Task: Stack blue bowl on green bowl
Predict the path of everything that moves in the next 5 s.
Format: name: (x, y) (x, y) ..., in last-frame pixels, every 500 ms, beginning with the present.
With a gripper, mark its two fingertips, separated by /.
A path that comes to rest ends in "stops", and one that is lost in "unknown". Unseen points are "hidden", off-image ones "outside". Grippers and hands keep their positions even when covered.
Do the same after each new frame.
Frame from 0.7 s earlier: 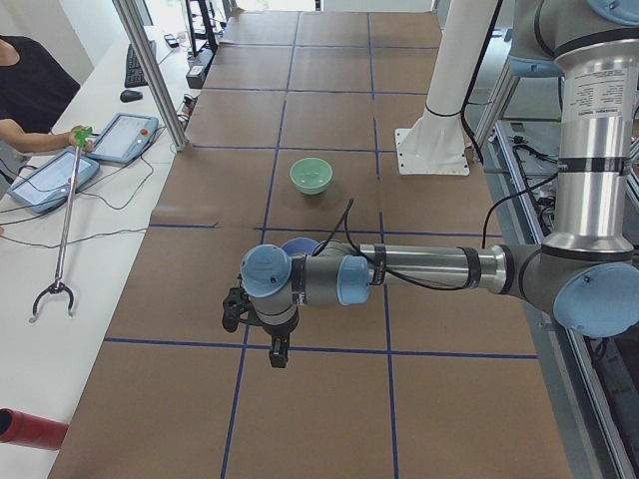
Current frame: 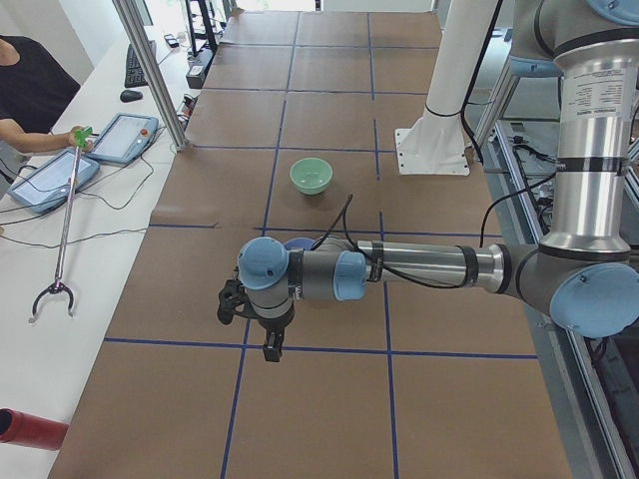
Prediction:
blue bowl: (302, 260) (302, 260) (302, 260) (301, 260) (300, 260) (298, 260) (295, 244) (290, 214) (293, 188) (300, 165) (306, 151)
robot's left gripper: (277, 353)/(284, 316) (264, 338)/(274, 302) (270, 302)/(279, 272) (281, 290)/(286, 263) (292, 299)/(295, 273) (294, 293)/(296, 280) (299, 272)/(299, 270) (290, 240)/(291, 239) (290, 206)/(290, 205) (310, 166)/(310, 165) (310, 171)/(310, 170)

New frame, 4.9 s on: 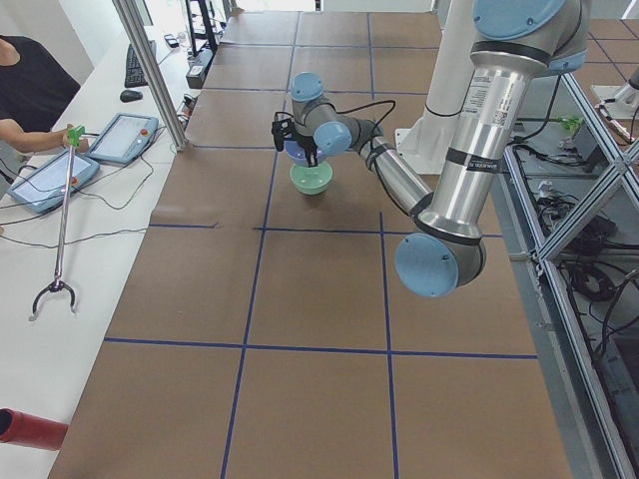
blue bowl: (306, 149) (307, 156) (308, 163) (310, 169) hidden hidden hidden (310, 172) stops
robot's left gripper: (312, 167)/(311, 166) (310, 177)/(310, 176) (312, 179)/(312, 178) (312, 183)/(311, 172) (301, 182)/(302, 159) (266, 203)/(275, 179) (250, 250)/(264, 224) (257, 326)/(269, 292) (281, 356)/(288, 319) (290, 363)/(295, 325) (290, 363)/(295, 326)

